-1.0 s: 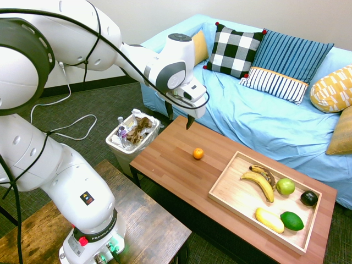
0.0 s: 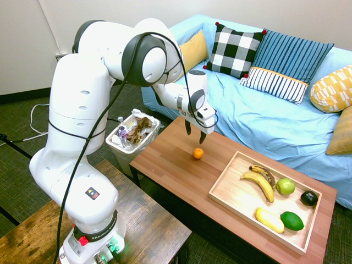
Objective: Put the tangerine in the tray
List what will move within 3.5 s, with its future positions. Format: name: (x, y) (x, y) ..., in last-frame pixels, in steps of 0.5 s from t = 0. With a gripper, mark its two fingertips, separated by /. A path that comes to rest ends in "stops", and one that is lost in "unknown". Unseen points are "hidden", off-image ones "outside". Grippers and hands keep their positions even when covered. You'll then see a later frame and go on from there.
orange tangerine: (198, 153) (198, 153) (198, 153) (199, 152) (211, 150) (233, 160) (243, 185) (240, 191)
gripper: (201, 140)/(190, 131) (201, 152)/(192, 143) (203, 157)/(193, 147) (202, 156)/(195, 149) (209, 149)/(205, 144) (243, 166)/(238, 159) (246, 190)/(242, 182) (243, 196)/(239, 189)

